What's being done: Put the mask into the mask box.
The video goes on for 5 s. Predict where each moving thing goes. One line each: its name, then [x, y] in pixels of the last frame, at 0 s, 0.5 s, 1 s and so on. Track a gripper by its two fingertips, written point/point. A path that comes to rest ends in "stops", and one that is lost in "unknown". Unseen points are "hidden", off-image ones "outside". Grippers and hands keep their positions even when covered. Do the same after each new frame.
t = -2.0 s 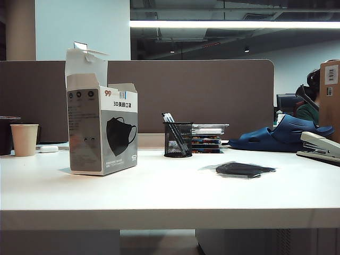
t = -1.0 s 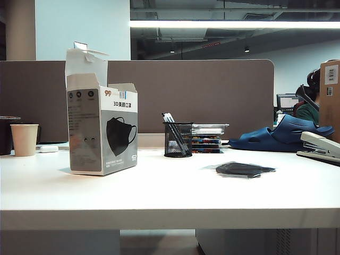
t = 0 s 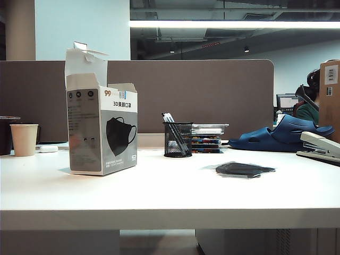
black mask in clear wrapper: [245, 169] [245, 169] [245, 169] [245, 169] [245, 169] [245, 169] [243, 168] [229, 167] [206, 138] [183, 108] [166, 87]
robot's left gripper: outside outside outside outside outside outside outside outside [11, 15]/[22, 13] [54, 41]/[73, 37] [66, 57]/[82, 54]
robot's right gripper: outside outside [259, 38]/[279, 56] [236, 98]/[273, 117] [229, 138]/[265, 148] [224, 165]/[260, 168] [237, 176]/[256, 175] [228, 171]/[231, 172] [196, 122]/[198, 123] [177, 90]/[179, 91] [176, 87]/[177, 89]

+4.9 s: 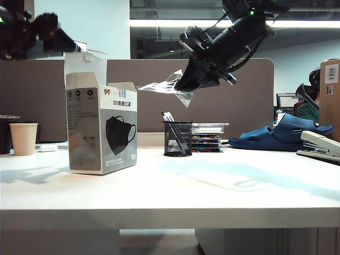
black mask in clear wrapper: [168, 88] [152, 74] [135, 50] [122, 54] [115, 65] [113, 73] [115, 67] [116, 65] [122, 65] stops
grey and white mask box: [101, 118] [101, 118] [104, 117] [113, 117] [115, 117] [116, 118] [113, 117] [111, 116] [114, 117] stops
robot's left gripper: [64, 54]/[81, 51] [71, 70]/[87, 67] [86, 71]/[88, 71] [96, 68]/[97, 67] [98, 68]/[98, 67] [95, 70]/[96, 70] [94, 70]/[95, 70] [94, 69]/[95, 69] [97, 69]/[97, 69] [101, 67]/[101, 66] [97, 69]/[98, 68]
robot's right gripper: [176, 88]/[178, 89] [170, 82]/[171, 84] [142, 49]/[144, 50] [132, 51]/[133, 52] [117, 72]/[118, 72] [119, 86]/[121, 86] [116, 71]/[132, 73] [125, 65]/[127, 66] [142, 39]/[144, 39] [150, 37]/[151, 37] [132, 55]/[133, 56]

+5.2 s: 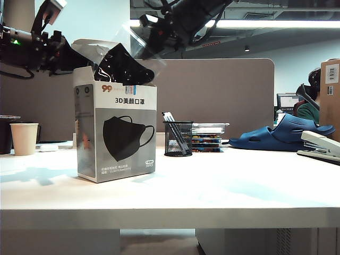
black mask in clear wrapper: [124, 65] [130, 64] [129, 64] [129, 65] [129, 65] [129, 65] [129, 65] [126, 63] [126, 71] [130, 86] hidden
robot's left gripper: [97, 68]/[98, 68] [93, 70]/[101, 66] [93, 70]/[101, 65] [93, 68]/[101, 64] [94, 68]/[101, 64] [94, 68]/[101, 64] [96, 66]/[100, 64] [98, 65]/[102, 63] [99, 54]/[101, 53] [100, 54]/[102, 53] [94, 59]/[96, 58]
robot's right gripper: [141, 57]/[142, 57] [137, 44]/[149, 46] [136, 24]/[143, 29] [134, 42]/[136, 43] [130, 22]/[141, 31] [132, 29]/[148, 39] [134, 31]/[148, 39] [132, 42]/[134, 43] [134, 54]/[136, 55] [129, 46]/[142, 54] [138, 48]/[146, 52]

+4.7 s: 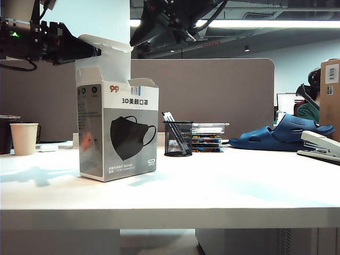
robot's left gripper: [100, 54]/[101, 53] [88, 61]/[91, 61] [91, 60]/[94, 59] [90, 60]/[104, 55] [85, 24]/[99, 17] outside outside outside outside outside outside
robot's right gripper: [129, 42]/[142, 49] [147, 52]/[149, 53] [155, 42]/[160, 44] [172, 13]/[187, 16] outside outside outside outside outside outside outside

